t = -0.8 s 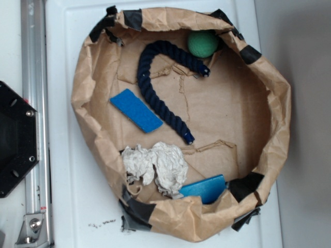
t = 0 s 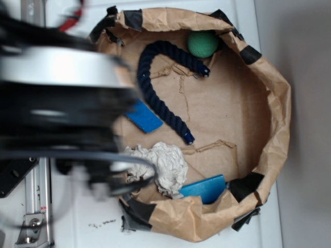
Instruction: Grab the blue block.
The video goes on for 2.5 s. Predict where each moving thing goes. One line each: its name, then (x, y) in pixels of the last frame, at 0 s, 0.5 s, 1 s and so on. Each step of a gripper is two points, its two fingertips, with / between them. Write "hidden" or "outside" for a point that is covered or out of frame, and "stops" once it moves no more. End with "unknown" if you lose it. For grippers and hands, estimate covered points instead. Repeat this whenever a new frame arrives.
robot's right gripper: (55, 84)/(73, 157) (179, 109)/(199, 163) (200, 132)/(218, 179) (207, 149)/(222, 195) (215, 181)/(227, 229) (200, 201)/outside

